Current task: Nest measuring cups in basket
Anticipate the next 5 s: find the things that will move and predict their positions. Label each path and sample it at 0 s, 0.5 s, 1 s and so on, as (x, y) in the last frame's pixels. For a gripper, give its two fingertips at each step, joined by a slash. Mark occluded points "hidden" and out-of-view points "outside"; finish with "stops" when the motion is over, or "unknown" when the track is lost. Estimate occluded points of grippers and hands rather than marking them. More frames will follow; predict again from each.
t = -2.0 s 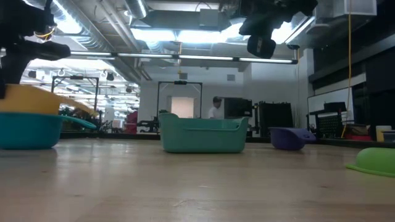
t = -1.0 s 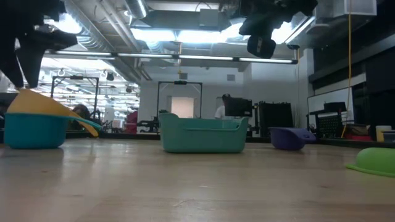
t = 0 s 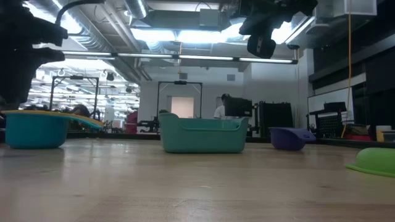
robot's left gripper: (22, 102)/(13, 103) (66, 85)/(62, 86) (94, 91)/(94, 92) (94, 100)/(94, 100) (95, 105)/(95, 105) (95, 112)/(96, 111) (87, 124)/(87, 123) (95, 123)/(95, 123) (93, 123)/(93, 123) (89, 122)/(89, 122) (120, 101)/(120, 100)
robot's right gripper: (241, 31)/(240, 33) (239, 34)/(239, 36) (223, 10)/(223, 12) (173, 0)/(172, 3) (90, 42)/(90, 43) (63, 96)/(64, 95) (80, 115)/(81, 115) (82, 116)/(83, 115) (89, 128)/(90, 127) (97, 129)/(98, 128) (107, 96)/(107, 96)

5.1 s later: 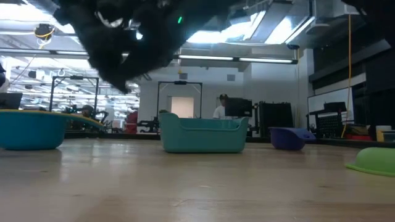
purple measuring cup: (290, 138) (290, 138) (290, 138) (290, 138) (290, 138) (290, 138) (286, 130) (279, 117) (271, 104) (259, 71) (247, 38)
robot's left gripper: (127, 91)/(127, 91) (142, 69)/(142, 68) (142, 69)/(142, 67) (142, 69)/(142, 67) (142, 69)/(142, 67) (142, 69)/(142, 67) (142, 69)/(142, 67) (142, 69)/(142, 67) (142, 69)/(142, 67) (143, 70)/(142, 64) (167, 21)/(162, 13)
robot's right gripper: (116, 81)/(116, 81) (126, 40)/(128, 44) (201, 22)/(198, 33) (272, 38)/(274, 43) (292, 94)/(299, 95) (294, 120)/(302, 121) (298, 134)/(307, 135) (304, 141)/(307, 141) (287, 126)/(287, 126) (242, 64)/(243, 65) (239, 47)/(239, 48)

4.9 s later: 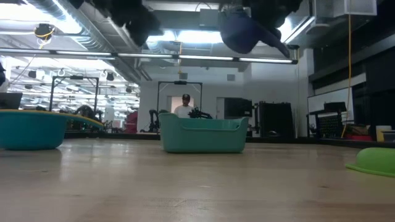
purple measuring cup: (247, 34) (250, 54) (229, 18) (229, 13) (234, 12) (231, 8) (232, 8) (233, 7) (234, 6) (231, 9) (231, 10)
robot's left gripper: (163, 32)/(159, 23) (178, 8)/(170, 1) (192, 27)/(185, 26) (196, 16)/(190, 16) (198, 2)/(193, 0) outside outside stops
robot's right gripper: (239, 45)/(239, 46) (236, 73)/(236, 74) (212, 44)/(212, 45) (211, 34)/(211, 36) (213, 33)/(213, 35) (208, 29)/(208, 31) (208, 29)/(208, 31) (209, 26)/(208, 29) (211, 27)/(211, 30) (206, 34)/(206, 37) (206, 35)/(206, 37)

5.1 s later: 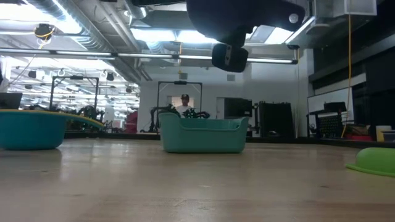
purple measuring cup: (231, 10) (231, 15) (233, 11) (218, 8) (203, 5) (188, 1) (143, 34) (97, 66) (73, 84) (79, 75) (84, 62)
robot's left gripper: outside outside outside outside outside outside (99, 30)/(99, 30) (61, 56)/(61, 56) (59, 61)/(59, 61) (74, 41)/(74, 41) (72, 37)/(72, 37)
robot's right gripper: (206, 35)/(206, 38) (204, 35)/(204, 42) (207, 29)/(206, 39) (223, 14)/(221, 25) (263, 7)/(259, 17) (262, 16)/(259, 24) (244, 25)/(242, 32) (235, 43)/(233, 49) (233, 48)/(230, 55) (218, 40)/(216, 47) (171, 14)/(170, 19)

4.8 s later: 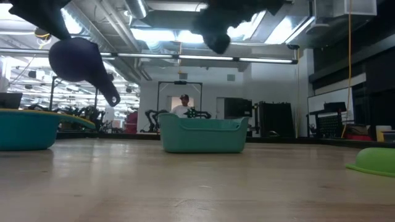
purple measuring cup: (80, 65) (87, 61) (88, 60) (88, 59) (89, 58) (93, 56) (97, 52) (95, 49) (92, 46) (90, 45) (89, 45)
robot's left gripper: (69, 40)/(69, 40) (74, 35)/(74, 35) (75, 34)/(75, 34) (75, 34)/(75, 34) (77, 33)/(77, 33) (79, 31)/(79, 31) (81, 28)/(81, 28) (72, 30)/(67, 29) (9, 28)/(4, 24) outside outside
robot's right gripper: (193, 25)/(191, 31) (146, 35)/(146, 38) (128, 59)/(131, 61) (117, 65)/(120, 66) (116, 63)/(119, 65) (118, 65)/(121, 66) (120, 71)/(122, 72) (121, 71)/(121, 71) (119, 68)/(119, 68) (117, 66)/(117, 66) (115, 63)/(115, 63)

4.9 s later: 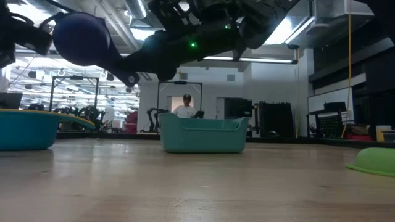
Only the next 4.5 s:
teal measuring cup: (27, 130) (50, 130) (72, 131) (81, 131) stops
yellow measuring cup: (28, 124) (51, 124) (73, 124) (81, 125) stops
purple measuring cup: (89, 44) (91, 48) (94, 52) (99, 66) (97, 62) (90, 69) (87, 83) (80, 105) (81, 112) (81, 119)
robot's left gripper: outside (1, 116)/(1, 116) (39, 117)/(39, 117) (47, 108)/(47, 108) (57, 67)/(57, 67) (62, 60)/(62, 60) (62, 60)/(62, 60) (63, 59)/(63, 59) (67, 58)/(67, 58) (70, 57)/(70, 57)
robot's right gripper: (116, 65)/(116, 65) (112, 51)/(112, 51) (118, 58)/(118, 57) (127, 73)/(127, 72) (124, 68)/(124, 67) (117, 81)/(117, 80) (117, 85)/(117, 82) (118, 87)/(118, 81) (120, 78)/(120, 71) (129, 74)/(129, 67)

